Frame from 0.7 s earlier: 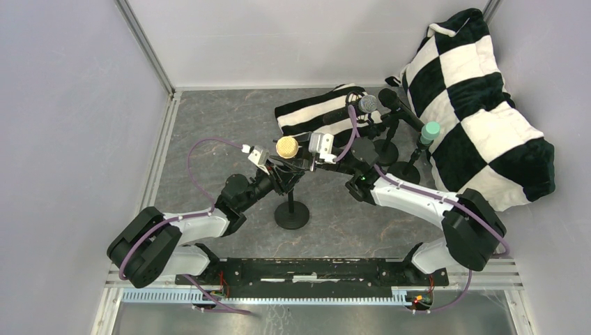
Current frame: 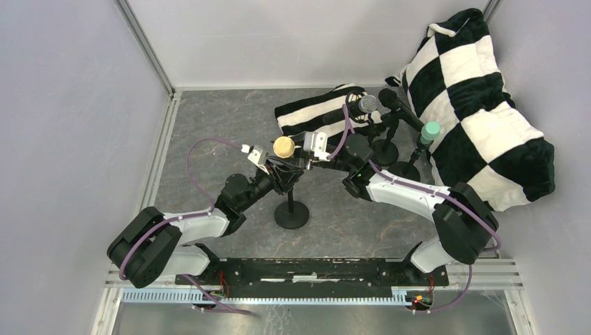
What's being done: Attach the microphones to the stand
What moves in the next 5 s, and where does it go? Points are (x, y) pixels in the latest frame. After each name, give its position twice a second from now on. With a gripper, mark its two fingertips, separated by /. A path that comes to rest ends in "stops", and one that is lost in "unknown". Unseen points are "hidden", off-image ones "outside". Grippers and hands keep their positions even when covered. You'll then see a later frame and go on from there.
gold microphone: (284, 149) (284, 149) (284, 149) (284, 150) (284, 150) (284, 149) (287, 151) (284, 154) (286, 156) (290, 163) (289, 169)
robot's left gripper: (299, 168)/(303, 171) (298, 168)/(303, 171) (298, 167)/(303, 171) (298, 167)/(303, 170) (298, 167)/(302, 170) (297, 167)/(302, 169) (300, 169)/(304, 173) (298, 169)/(302, 172) (295, 164)/(300, 167) (300, 162)/(305, 167) (284, 171)/(303, 189)
robot's right gripper: (271, 157)/(273, 144) (272, 157)/(274, 145) (272, 158)/(274, 145) (273, 159)/(275, 147) (273, 159)/(275, 148) (273, 158)/(275, 147) (278, 161)/(282, 144) (301, 180)/(305, 159) (316, 194)/(325, 176) (315, 196)/(324, 180) (315, 200)/(324, 184)

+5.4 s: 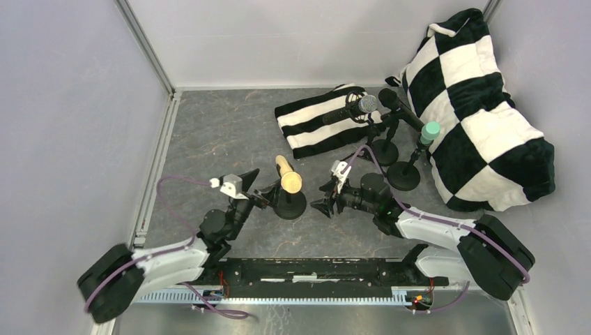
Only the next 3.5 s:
gold microphone: (288, 174) (288, 174) (288, 172) (302, 161) (316, 147) (326, 137) stops
black round-base microphone stand: (290, 198) (290, 198) (290, 197) (303, 186) (314, 172) (321, 164) stops
robot's left gripper: (259, 168)/(281, 177) (239, 180)/(262, 179) (237, 185)/(261, 181) (235, 186)/(260, 182) (236, 188)/(261, 185) (238, 184)/(263, 181) (235, 175)/(259, 168) (224, 162)/(249, 156)
robot's right gripper: (310, 204)/(318, 189) (292, 203)/(301, 189) (280, 191)/(285, 183) (292, 180)/(296, 176) (313, 157)/(318, 154) (319, 169)/(333, 159) (335, 183)/(356, 169) (365, 164)/(394, 153)

